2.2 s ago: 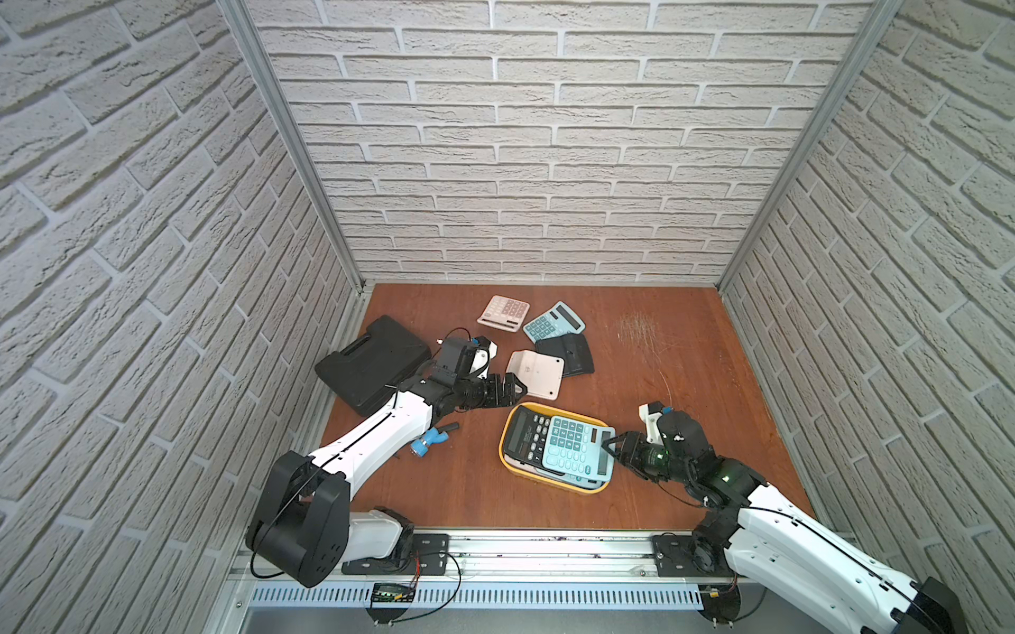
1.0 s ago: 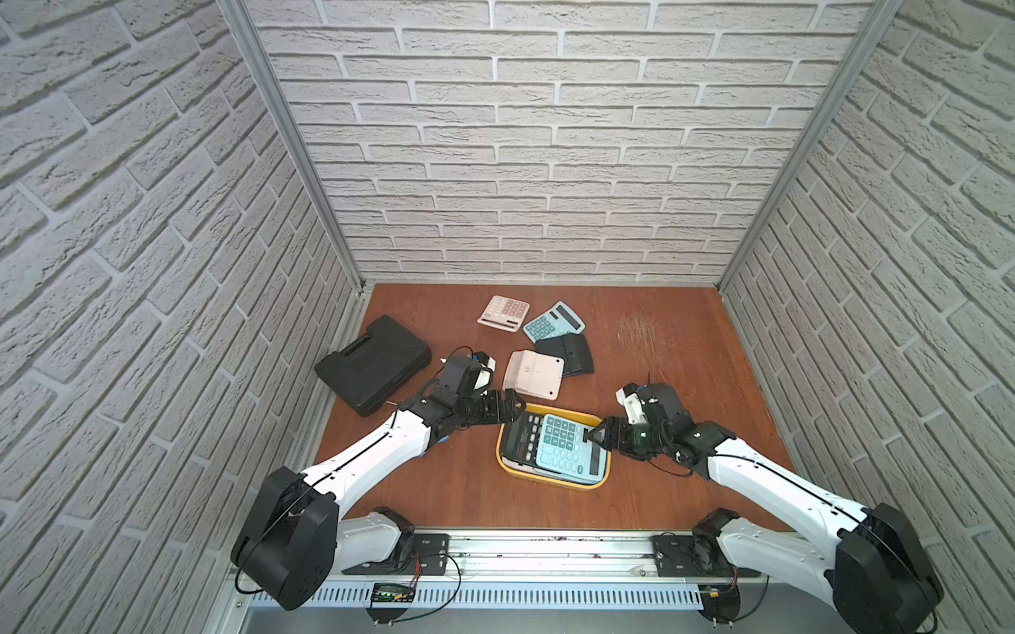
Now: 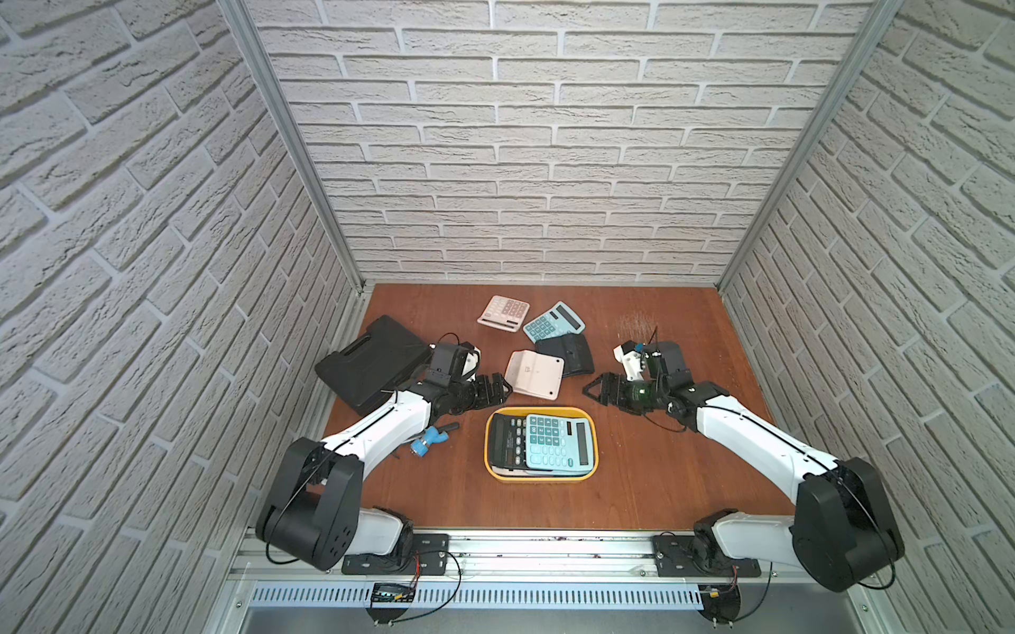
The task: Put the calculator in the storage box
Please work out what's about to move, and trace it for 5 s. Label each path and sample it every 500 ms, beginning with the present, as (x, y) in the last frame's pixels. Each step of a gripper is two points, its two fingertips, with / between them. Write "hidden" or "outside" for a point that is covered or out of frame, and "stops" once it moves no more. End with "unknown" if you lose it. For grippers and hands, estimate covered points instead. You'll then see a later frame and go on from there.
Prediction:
robot's left gripper: (480, 399)/(511, 390) (489, 390)/(517, 379) (499, 385)/(524, 373) (501, 384)/(527, 373) (504, 384)/(530, 374) (506, 385)/(532, 375) (493, 375)/(519, 364) (468, 363)/(496, 349) (466, 358)/(492, 343) (472, 349)/(498, 336) (487, 357)/(508, 345)
robot's right gripper: (583, 391)/(605, 399) (564, 384)/(581, 393) (549, 382)/(563, 390) (546, 380)/(556, 387) (548, 382)/(560, 390) (541, 369)/(547, 374) (542, 368)/(545, 370) (558, 357)/(562, 357) (558, 365)/(562, 359) (551, 375)/(553, 368) (549, 390)/(548, 384)

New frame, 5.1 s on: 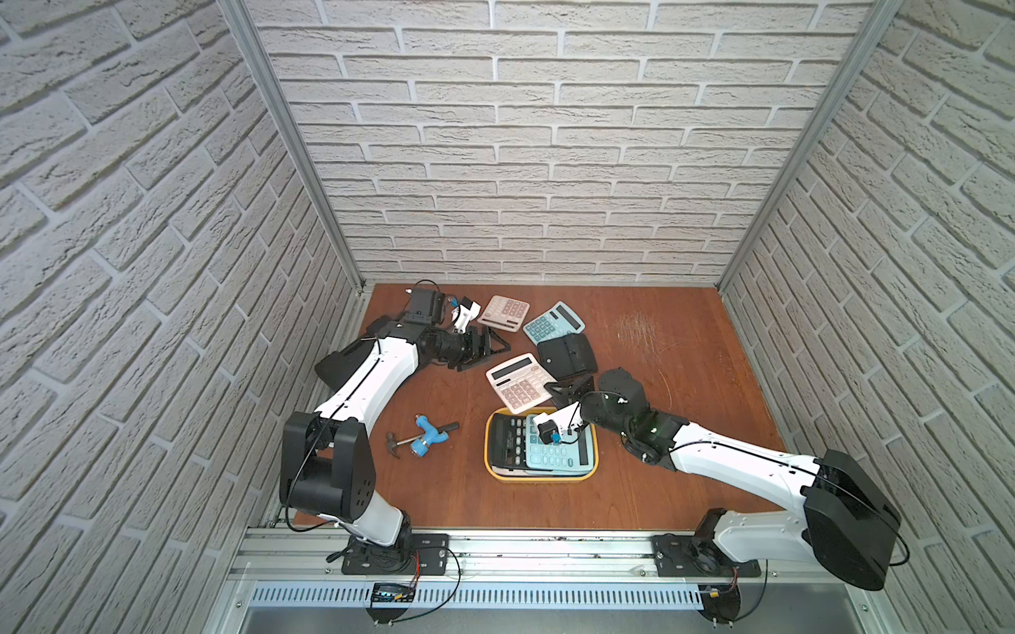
pink calculator: (522, 382) (522, 386) (527, 384) (530, 378) (529, 369) (519, 361) (516, 379) (521, 407) (522, 427) stops
robot's left gripper: (490, 358)/(509, 348) (498, 358)/(513, 349) (508, 361)/(516, 355) (516, 356)/(518, 354) (510, 345)/(512, 343) (495, 341)/(497, 339) (483, 360)/(486, 359) (494, 393)/(498, 392) (494, 412)/(498, 411) (490, 419)/(494, 418) (484, 423)/(496, 418)
robot's right gripper: (547, 391)/(546, 385) (550, 394)/(549, 389) (553, 391)/(553, 386) (558, 387)/(559, 382) (555, 391)/(557, 378) (562, 414)/(571, 377) (586, 375)/(620, 348) (612, 363)/(646, 366) (607, 362)/(637, 372) stops

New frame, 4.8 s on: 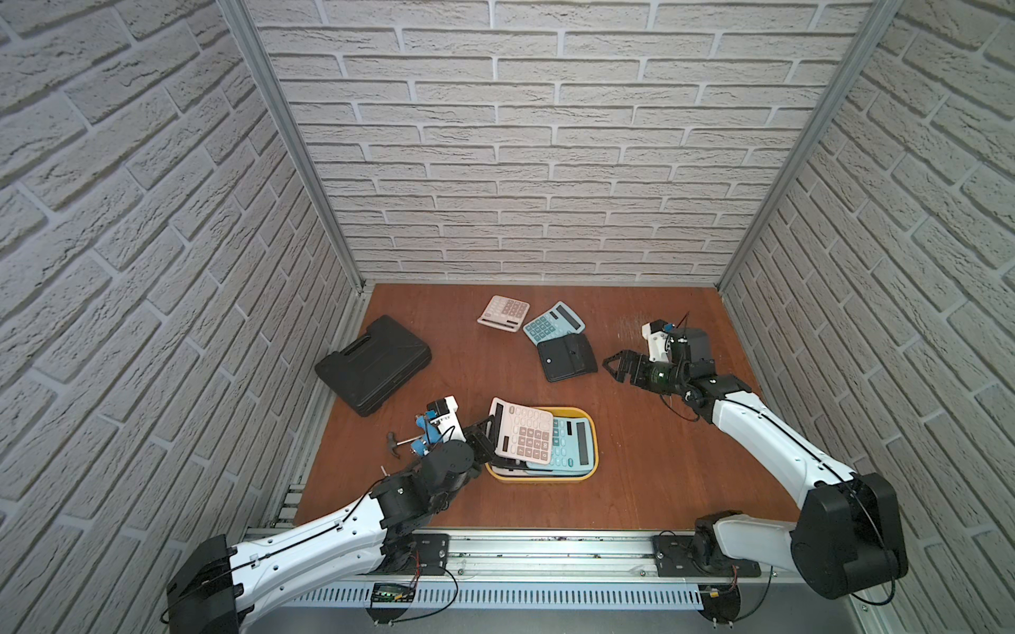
robot's left gripper: (487, 421)/(495, 418) (476, 430)/(492, 423) (473, 413)/(504, 400) (496, 379)/(525, 367) (520, 364)/(546, 352) (541, 367)/(556, 360) (544, 366)/(553, 362) (540, 368)/(548, 362) (544, 358)/(550, 353) (529, 364)/(547, 352) (500, 350)/(532, 347)
robot's right gripper: (605, 363)/(633, 372) (603, 365)/(630, 375) (596, 367)/(622, 376) (591, 368)/(616, 378) (582, 342)/(605, 353) (575, 343)/(595, 354) (573, 342)/(588, 355) (574, 346)/(585, 361) (574, 339)/(575, 347) (572, 338)/(572, 341) (576, 328)/(576, 332)

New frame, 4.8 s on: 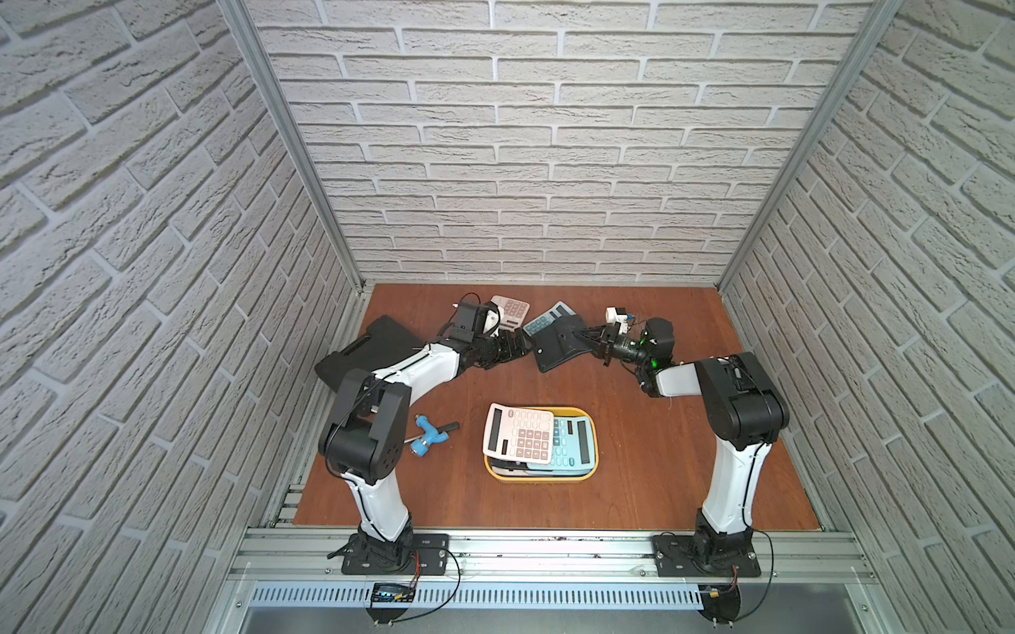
black calculator: (560, 342) (573, 334) (585, 341) (594, 347) (586, 345) (565, 333) (557, 322) (566, 344) (571, 352) stops
robot's left gripper: (509, 355)/(536, 345) (511, 349)/(546, 361) (546, 360)/(575, 390) (566, 365)/(587, 389) (568, 366)/(573, 371) (547, 358)/(553, 362) (546, 339)/(550, 340) (554, 357)/(557, 356) (557, 365)/(560, 364) stops
robot's right gripper: (575, 331)/(574, 334) (584, 319)/(585, 323) (595, 345)/(597, 350) (595, 346)/(597, 351) (594, 339)/(596, 344) (607, 310)/(621, 342) (619, 302)/(634, 320) (611, 304)/(623, 307) (594, 308)/(599, 310) (591, 315)/(595, 318) (586, 320)/(591, 319)

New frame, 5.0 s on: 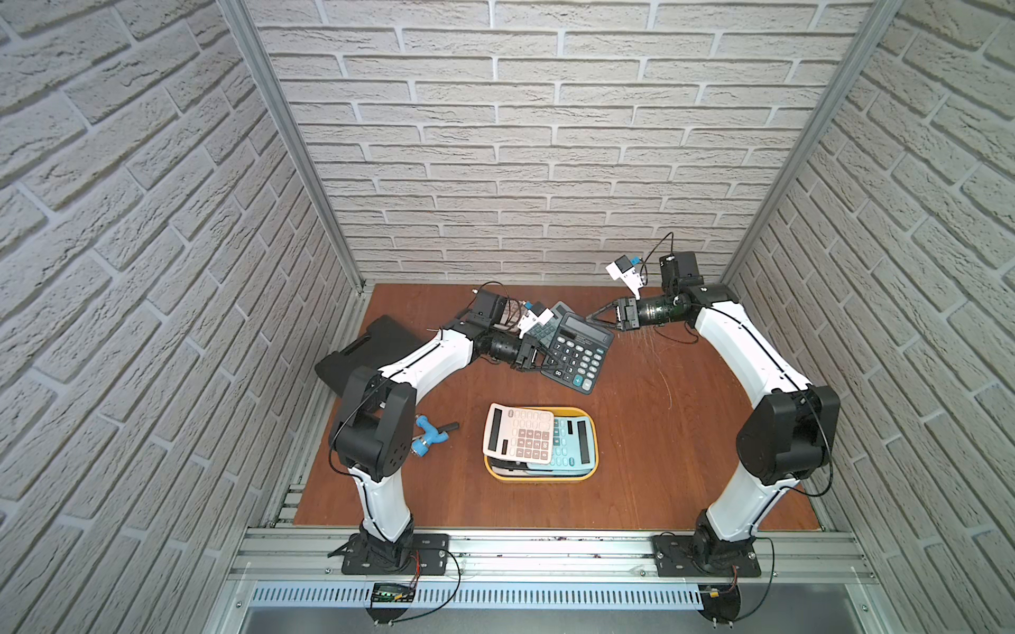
black calculator: (577, 353) (577, 353) (577, 354) (576, 357) (577, 379) (578, 405) (570, 419) (565, 427) stops
robot's left gripper: (561, 367)/(563, 366) (562, 367)/(564, 367) (563, 368)/(564, 367) (558, 365)/(561, 362) (515, 344)/(532, 336) (490, 361)/(515, 352) (487, 361)/(513, 351) (489, 360)/(514, 351) (490, 361)/(516, 352) (490, 361)/(516, 352) (486, 350)/(514, 339)
robot's right gripper: (586, 320)/(591, 319) (585, 324)/(591, 323) (585, 324)/(588, 324) (584, 324)/(585, 324) (593, 348)/(595, 348) (595, 385)/(599, 386) (593, 405)/(596, 407) (594, 414)/(596, 416) (587, 419)/(590, 421) (592, 421)/(599, 427) (597, 415)/(624, 430)

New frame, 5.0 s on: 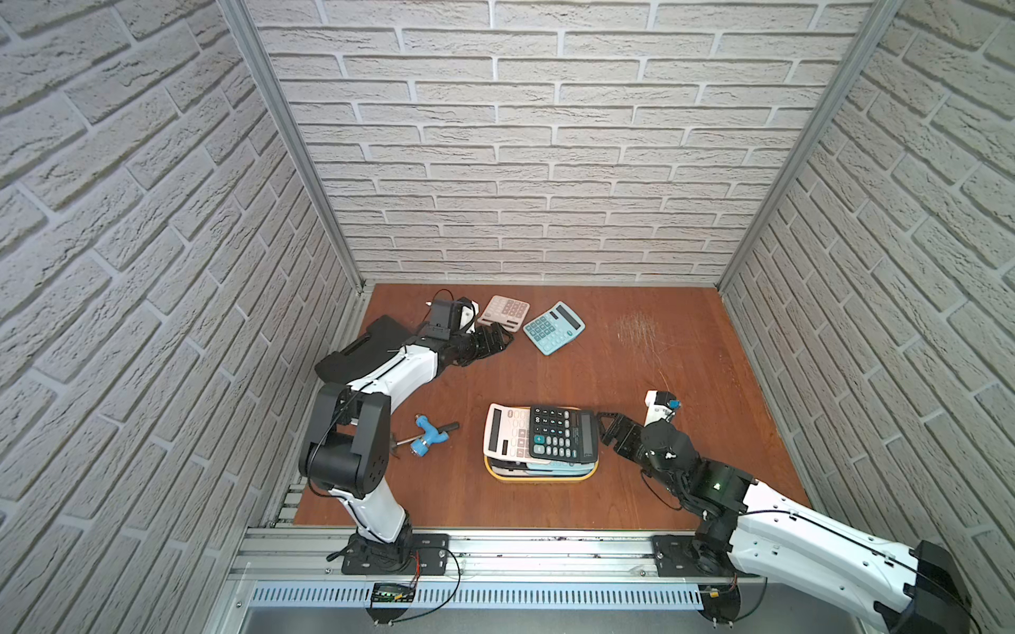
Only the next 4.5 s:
pink calculator: (504, 312) (504, 312) (507, 311) (508, 311) (515, 308) (524, 326) (532, 369) (528, 401) (526, 422) (527, 428)
robot's left gripper: (486, 350)/(514, 339) (492, 349)/(510, 330) (501, 337)/(506, 324) (502, 331)/(503, 328) (505, 319)/(508, 316) (507, 342)/(510, 340) (509, 381)/(512, 379) (503, 417)/(506, 415) (499, 433)/(503, 431) (498, 433)/(506, 430)
robot's right gripper: (597, 415)/(624, 430) (603, 410)/(640, 418) (611, 410)/(648, 419) (613, 414)/(649, 422) (617, 413)/(653, 421) (617, 410)/(654, 418) (612, 404)/(646, 409) (605, 407)/(638, 411) stops

